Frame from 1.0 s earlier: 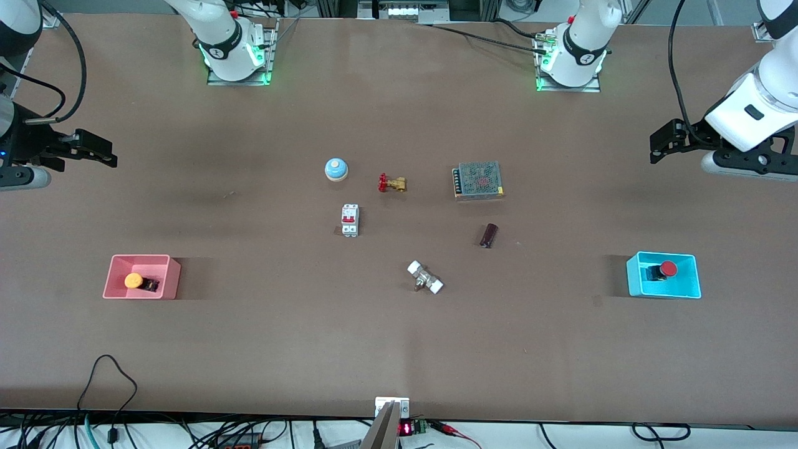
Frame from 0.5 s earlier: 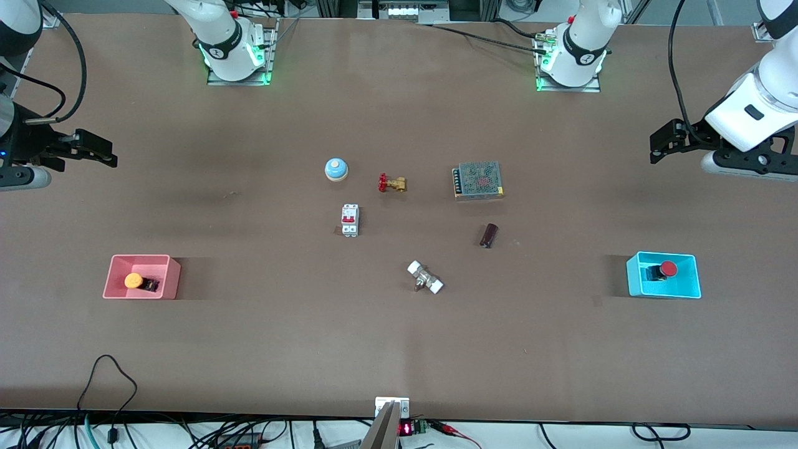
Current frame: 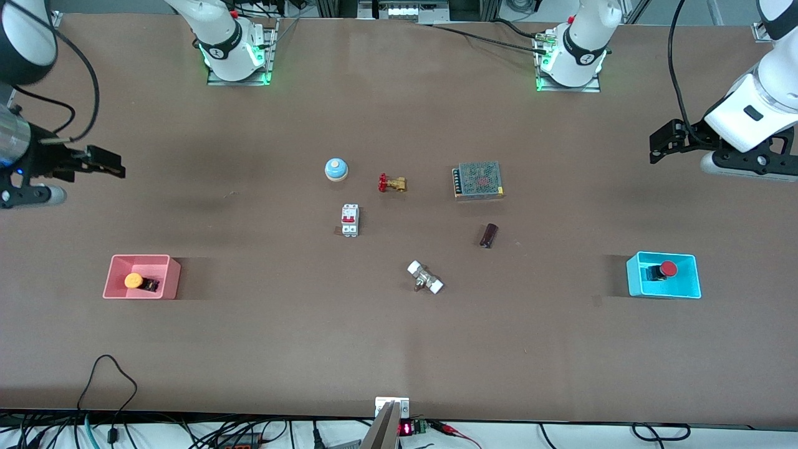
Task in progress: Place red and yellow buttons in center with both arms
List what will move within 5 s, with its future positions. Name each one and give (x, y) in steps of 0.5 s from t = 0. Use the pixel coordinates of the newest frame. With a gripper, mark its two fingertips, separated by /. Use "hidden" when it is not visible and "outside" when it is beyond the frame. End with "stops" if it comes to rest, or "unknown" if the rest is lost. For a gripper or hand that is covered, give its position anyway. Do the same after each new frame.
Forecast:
yellow push button: (141, 282) (141, 282) (141, 282) (141, 282) (141, 282) (141, 282) (141, 282) (139, 281) (134, 275) (178, 251) (219, 237)
red push button: (663, 271) (663, 271) (663, 271) (663, 271) (663, 271) (663, 271) (663, 271) (663, 271) (663, 271) (672, 256) (677, 247)
left gripper: (125, 177)/(125, 167) (126, 226)/(126, 217) (136, 257)/(136, 249) (148, 271)/(148, 262) (153, 277)/(153, 267) (158, 283)/(158, 271) (158, 286)/(158, 272) (153, 286)/(152, 273) (150, 279)/(148, 267) (195, 255)/(193, 243) (236, 243)/(235, 230)
right gripper: (652, 162)/(652, 151) (653, 170)/(653, 159) (673, 224)/(674, 216) (670, 260)/(670, 251) (651, 277)/(651, 266) (647, 276)/(647, 264) (643, 276)/(643, 264) (642, 276)/(642, 264) (645, 277)/(645, 265) (654, 260)/(654, 250) (623, 243)/(623, 233)

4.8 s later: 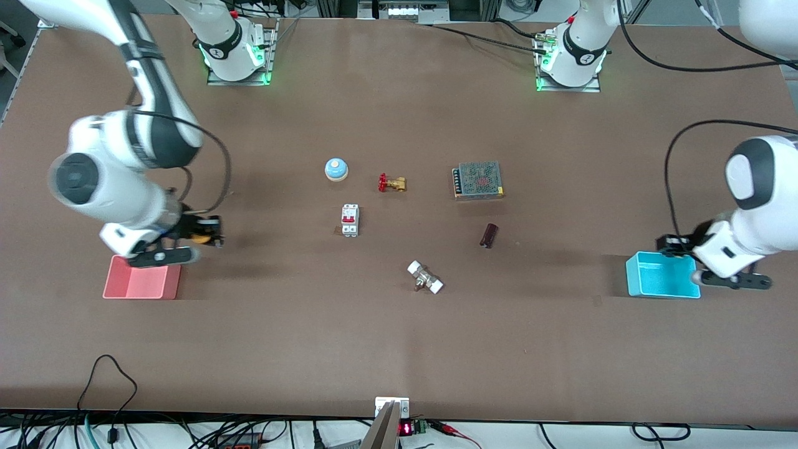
yellow push button: (204, 237) (235, 238) (264, 238) stops
red push button: (677, 247) hidden hidden hidden hidden (526, 211) stops
left gripper: (222, 242)/(221, 229) (252, 244)/(251, 231) (278, 246)/(278, 232) (262, 243)/(262, 231) (246, 241)/(246, 229) (228, 238)/(228, 227) (159, 197)/(160, 187) (110, 166)/(113, 158) (124, 168)/(126, 159) stops
right gripper: (660, 251)/(660, 241) (584, 234)/(584, 224) (515, 218)/(515, 208) (529, 210)/(529, 200) (543, 203)/(543, 192) (558, 195)/(558, 184) (610, 183)/(610, 172) (650, 170)/(650, 159) (649, 163)/(649, 152) stops

